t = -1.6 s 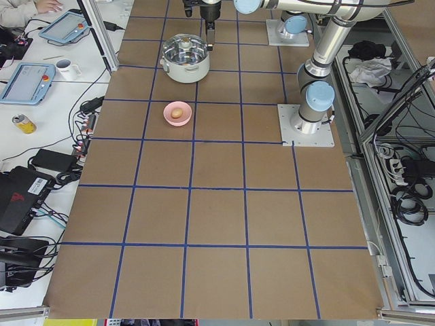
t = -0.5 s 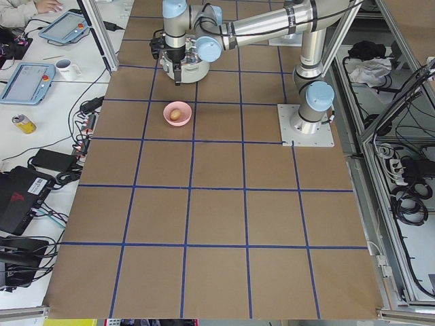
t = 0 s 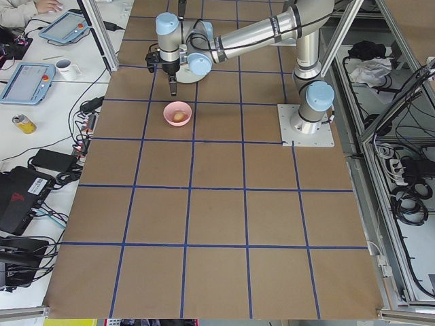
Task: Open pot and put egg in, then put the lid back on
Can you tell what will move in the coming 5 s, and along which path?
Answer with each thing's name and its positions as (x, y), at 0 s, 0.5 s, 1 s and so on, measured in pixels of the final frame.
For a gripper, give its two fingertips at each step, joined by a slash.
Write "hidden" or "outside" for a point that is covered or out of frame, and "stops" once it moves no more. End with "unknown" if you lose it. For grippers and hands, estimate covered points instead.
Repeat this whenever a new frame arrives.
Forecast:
brown egg: (179, 117) (176, 115) (177, 115) (179, 117) (177, 116) (178, 116) (180, 117) (180, 115) (178, 112) (177, 109) (177, 95)
glass pot lid: (185, 49) (185, 49) (185, 48) (185, 45) (185, 22) (186, 11) (188, 4) (188, 1) stops
robot's left gripper: (174, 99)/(172, 85) (175, 110)/(171, 96) (177, 115)/(171, 102) (181, 117)/(175, 105) (181, 118)/(176, 107) (182, 119)/(177, 109) (183, 121)/(178, 110) (183, 121)/(178, 112) (182, 120)/(179, 114) (180, 117)/(177, 111) (177, 99)/(175, 93)
robot's right gripper: (182, 29)/(184, 20) (183, 45)/(186, 36) (184, 48)/(186, 42) (185, 43)/(186, 39) (185, 19)/(185, 15) outside outside outside stops

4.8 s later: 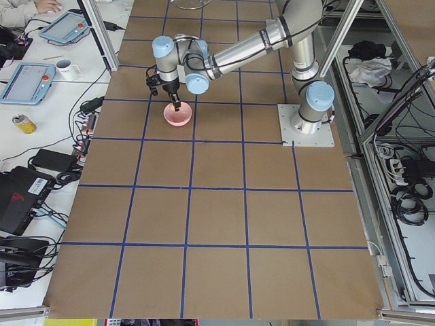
brown egg: (176, 107) (178, 83) (179, 58) (182, 41) (185, 46) (188, 50) stops
glass pot lid: (190, 1) hidden hidden hidden hidden hidden hidden hidden hidden (190, 10) (189, 27)
robot's left gripper: (177, 111)/(174, 105) (177, 83)/(175, 76) (179, 53)/(179, 47) (181, 47)/(181, 41) (184, 54)/(183, 47) (189, 56)/(188, 49) (193, 55)/(192, 46) (195, 49)/(193, 36) (184, 59)/(181, 45) (184, 65)/(182, 51) (192, 57)/(189, 44)
robot's right gripper: outside outside outside outside outside outside outside outside outside (188, 4)/outside (187, 26)/(188, 20)

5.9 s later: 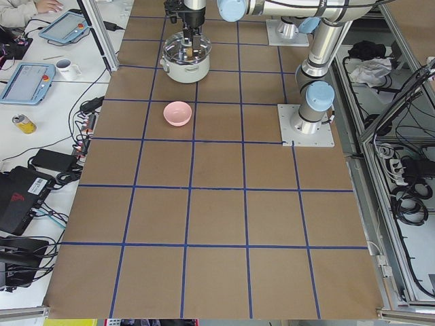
robot's left gripper: (195, 57)/(192, 43) (196, 58)/(193, 44) (197, 60)/(194, 46) (198, 61)/(195, 47) (198, 61)/(195, 48) (198, 61)/(195, 48) (197, 60)/(194, 47) (198, 54)/(197, 41) (199, 49)/(199, 35) stops
robot's right gripper: (188, 45)/(188, 40) (188, 47)/(188, 42) (188, 47)/(187, 42) (187, 46)/(186, 41) (186, 46)/(186, 41) (186, 47)/(186, 42) (185, 47)/(185, 42) (186, 48)/(185, 43) (186, 42)/(185, 35) (187, 19)/(188, 10) outside

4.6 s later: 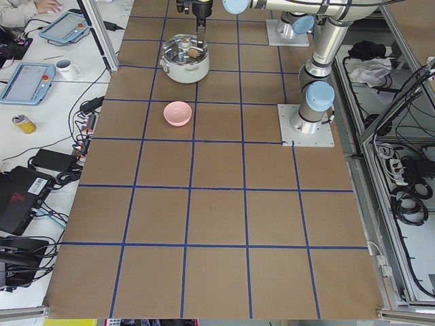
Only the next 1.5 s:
robot's right gripper: (188, 10)/(189, 1) outside outside outside

